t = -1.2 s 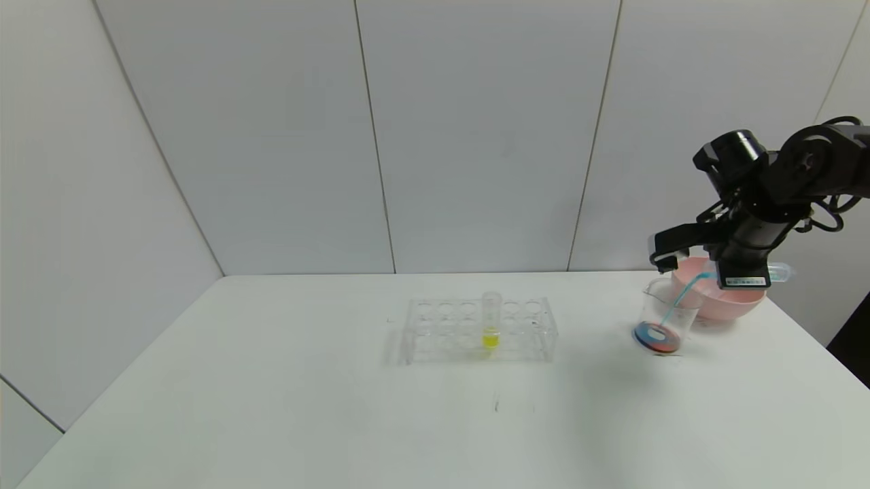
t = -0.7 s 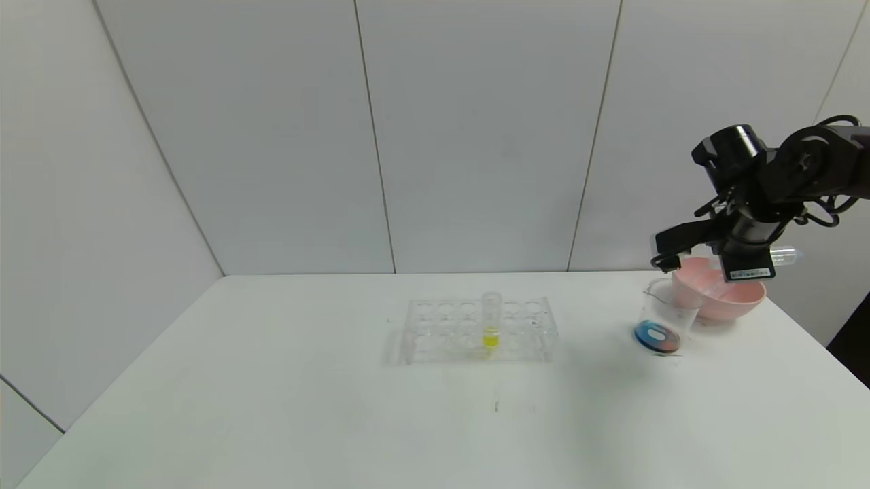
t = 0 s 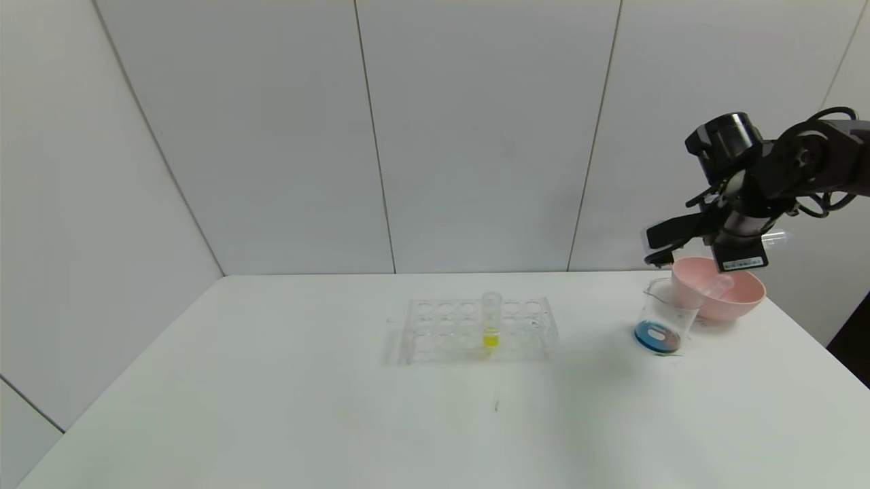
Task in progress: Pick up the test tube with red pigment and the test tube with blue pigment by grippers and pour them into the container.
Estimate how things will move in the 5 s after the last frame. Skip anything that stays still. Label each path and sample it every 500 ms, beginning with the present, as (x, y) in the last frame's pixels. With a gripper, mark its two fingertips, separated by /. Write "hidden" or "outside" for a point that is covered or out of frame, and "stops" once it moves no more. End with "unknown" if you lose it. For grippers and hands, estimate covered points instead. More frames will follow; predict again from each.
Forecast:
clear test tube for blue pigment: (746, 243) (703, 253) (684, 232) (695, 219) (716, 222) (737, 225) (721, 237) (710, 255) (707, 288) stops
robot's right gripper: (721, 255)/(717, 240) (686, 260)/(687, 246) (665, 211)/(676, 206) (693, 197)/(706, 196) (739, 209)/(755, 209) (742, 207)/(758, 208) (725, 215)/(739, 216) (710, 226)/(732, 228) (693, 221)/(734, 224) (658, 221)/(710, 224) (791, 176)/(864, 183)

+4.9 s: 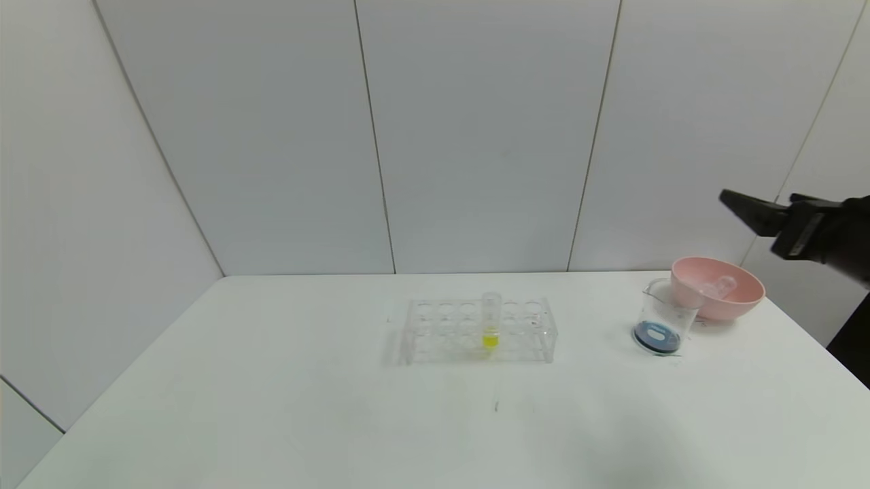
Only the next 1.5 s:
robot's right gripper: (726, 196)/(793, 201) outside outside outside

